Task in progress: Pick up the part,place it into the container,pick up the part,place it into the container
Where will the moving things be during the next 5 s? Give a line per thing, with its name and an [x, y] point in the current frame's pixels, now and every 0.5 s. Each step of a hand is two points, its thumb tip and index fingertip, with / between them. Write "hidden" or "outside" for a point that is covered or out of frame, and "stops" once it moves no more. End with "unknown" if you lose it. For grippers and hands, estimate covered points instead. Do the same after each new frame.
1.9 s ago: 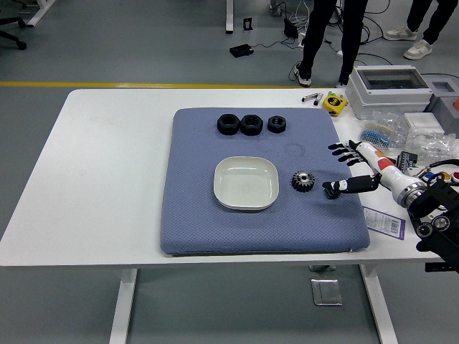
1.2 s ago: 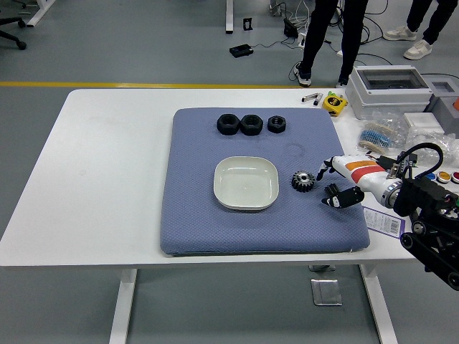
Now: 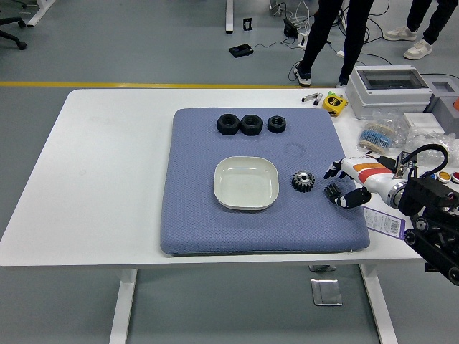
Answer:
small black gear: [332, 191] [332, 191] [331, 190] [328, 190] [318, 185] [292, 178] [252, 186] [239, 199] stops
five-fingered robot hand: [334, 200]/[325, 178] [332, 201]/[328, 179] [333, 200]/[331, 183] [329, 199]/[328, 186] [320, 194]/[317, 181] [295, 187]/[291, 174] [256, 190]/[253, 172] [249, 188]/[245, 145] [282, 185]/[283, 153] [298, 195]/[302, 170] [296, 196]/[302, 172]

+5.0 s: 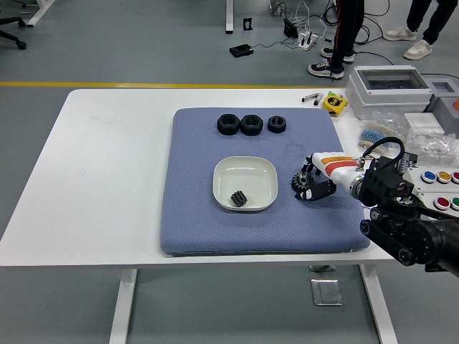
large metal gear: [302, 182] [304, 181] [300, 176] [274, 166] [252, 168] [233, 179] stops
five-fingered robot hand: [296, 196]/[302, 172] [296, 192]/[304, 171] [292, 186]/[300, 167] [267, 177]/[275, 156] [246, 180]/[251, 157] [244, 178]/[246, 141] [259, 159]/[266, 119] [281, 135]/[291, 104] [323, 116]/[324, 107] [373, 116]/[363, 118] [392, 130]/[375, 131]

